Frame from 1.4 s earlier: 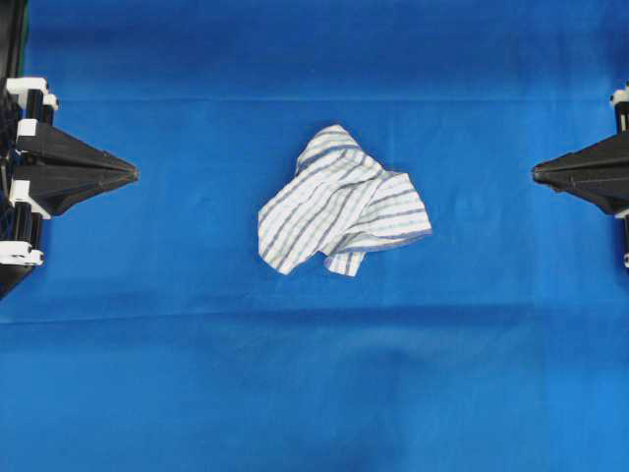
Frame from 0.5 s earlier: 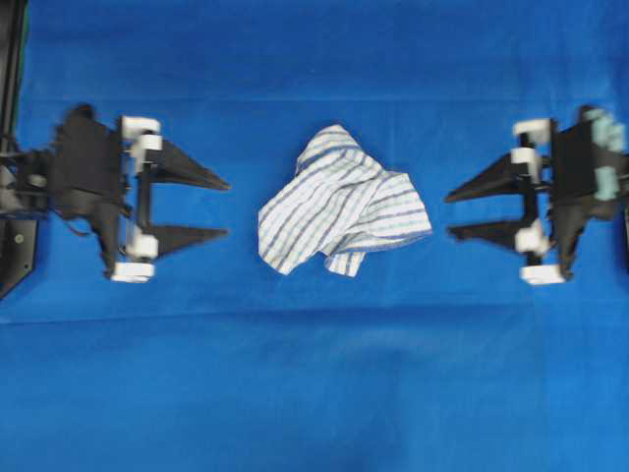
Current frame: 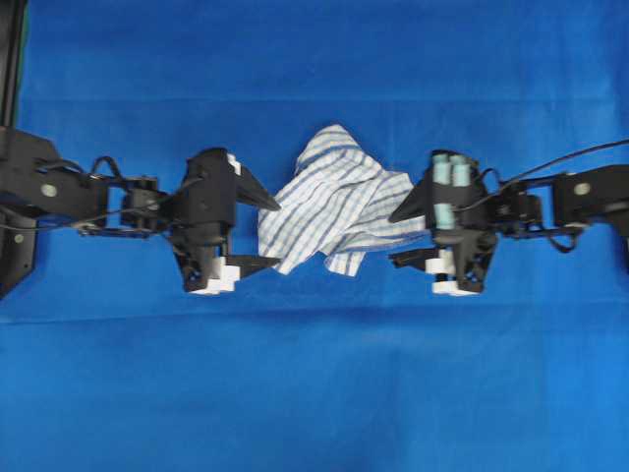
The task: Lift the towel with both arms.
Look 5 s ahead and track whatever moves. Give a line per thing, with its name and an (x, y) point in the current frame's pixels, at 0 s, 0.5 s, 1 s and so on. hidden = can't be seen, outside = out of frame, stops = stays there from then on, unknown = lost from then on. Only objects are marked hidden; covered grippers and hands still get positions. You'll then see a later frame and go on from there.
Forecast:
white towel with blue stripes: (339, 204) (334, 196) (328, 188) (322, 180) (328, 122) (326, 95) (313, 141) (308, 172) (307, 180) stops
robot's left gripper: (270, 236) (281, 245) (269, 230) (243, 174) (192, 93) (176, 62) (170, 58) (191, 123) (241, 191) (256, 217) (256, 219)
robot's right gripper: (401, 235) (386, 235) (383, 225) (393, 168) (427, 77) (441, 32) (441, 32) (431, 74) (400, 177) (376, 215) (372, 221)

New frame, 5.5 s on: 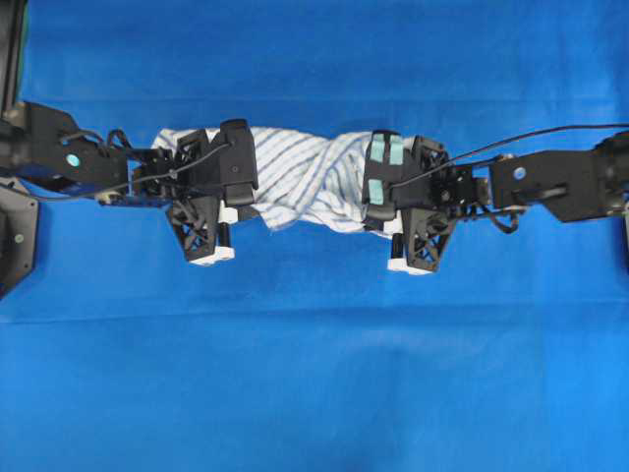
white towel with blue stripes: (300, 175) (290, 175) (290, 88) (288, 46) (292, 64) (300, 101) (308, 138) (310, 146) stops
robot's left gripper: (250, 207) (230, 152) (191, 73) (166, 22) (169, 19) (167, 39) (220, 122) (220, 170) (226, 195) (227, 198) (222, 200)
robot's right gripper: (372, 215) (390, 159) (431, 57) (448, 12) (450, 13) (447, 23) (411, 105) (372, 142) (360, 163) stops

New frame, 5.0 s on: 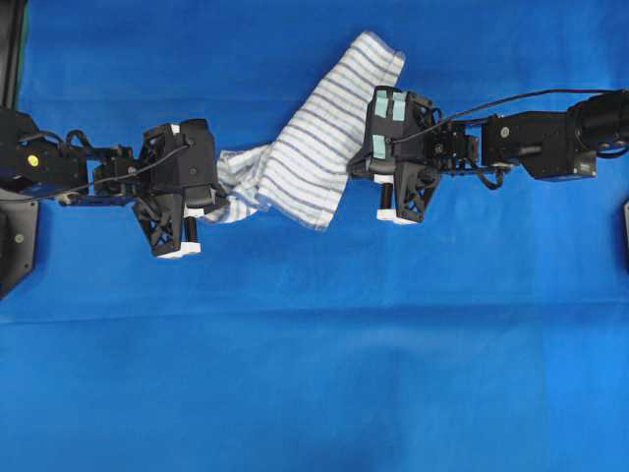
white towel with blue stripes: (311, 145) (311, 147) (309, 118) (308, 88) (307, 58) (311, 99) (316, 142) (319, 169) stops
robot's left gripper: (222, 200) (216, 171) (172, 102) (131, 26) outside (114, 2) (144, 64) (205, 152) (208, 186) (225, 207) (222, 205)
robot's right gripper: (361, 166) (379, 141) (433, 63) outside outside outside (484, 15) (440, 118) (411, 167) (397, 188) (396, 182)

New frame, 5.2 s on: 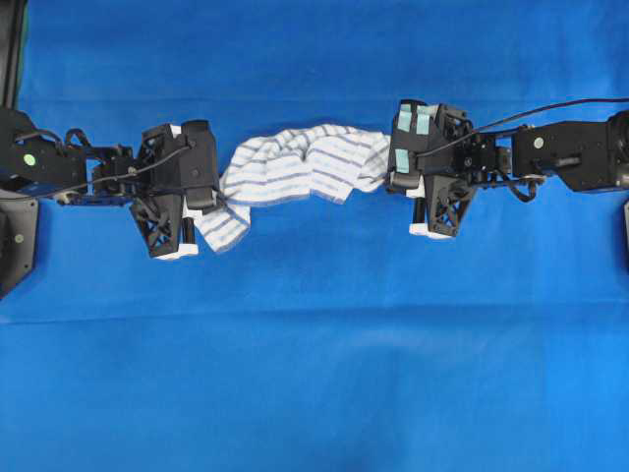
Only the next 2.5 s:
white towel with blue stripes: (316, 171) (300, 174) (298, 119) (293, 68) (293, 68) (322, 157)
robot's left gripper: (220, 202) (197, 168) (125, 106) (99, 34) (102, 31) (93, 25)
robot's right gripper: (395, 181) (404, 152) (456, 67) outside stops

